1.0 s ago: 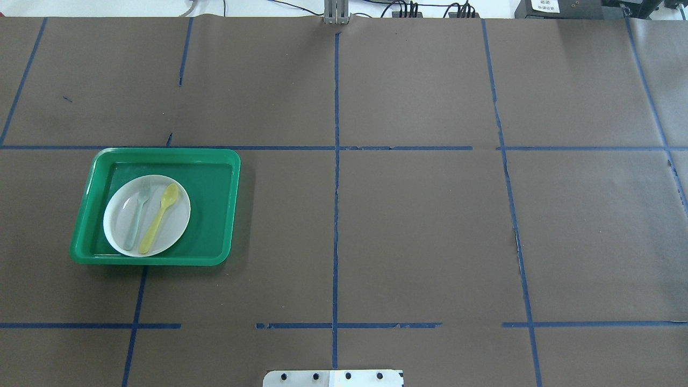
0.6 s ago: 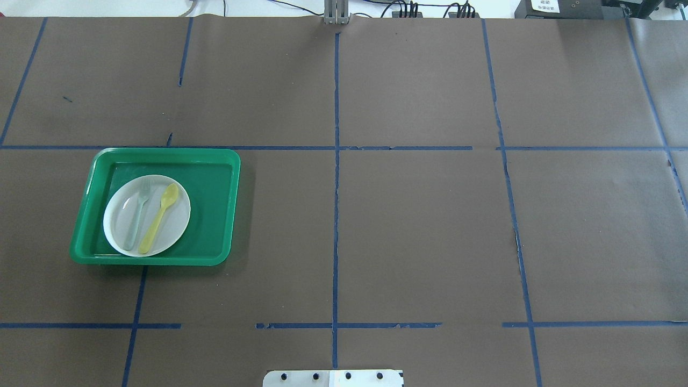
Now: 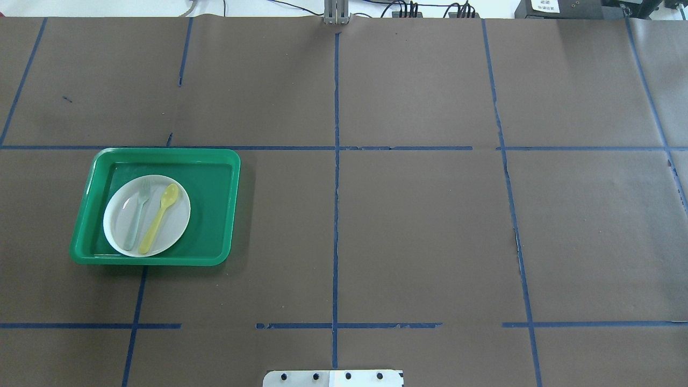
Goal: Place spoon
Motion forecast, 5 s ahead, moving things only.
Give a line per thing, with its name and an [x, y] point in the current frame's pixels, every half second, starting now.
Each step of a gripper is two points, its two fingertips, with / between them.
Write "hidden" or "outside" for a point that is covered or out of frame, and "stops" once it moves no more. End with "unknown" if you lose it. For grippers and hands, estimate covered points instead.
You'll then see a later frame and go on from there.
yellow plastic spoon: [160, 215] [160, 215] [160, 215] [160, 215] [160, 215] [160, 216] [163, 219] [179, 211] [195, 203] [207, 198] [208, 198]
robot's left gripper: outside outside/[5, 162] [93, 171]/[129, 177] [133, 197]/[166, 204] [139, 204]/[168, 211] [146, 211]/[170, 217] [157, 217]/[163, 219] [174, 209]/[180, 210] [200, 196]/[206, 196] [202, 195]/[209, 195] [177, 169]/[210, 164]

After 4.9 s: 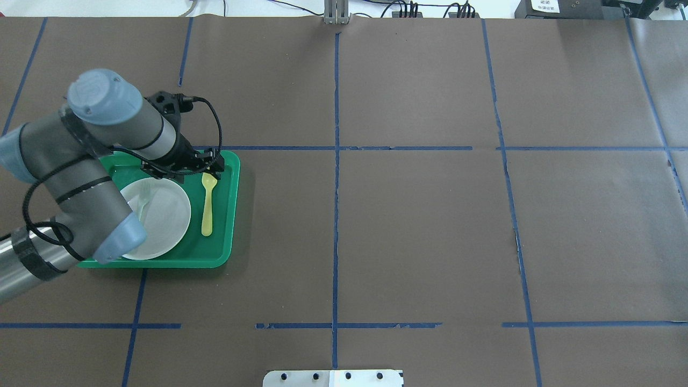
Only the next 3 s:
robot's left gripper: [186, 180]/[214, 177] [89, 102]/[123, 95] outside outside outside outside outside

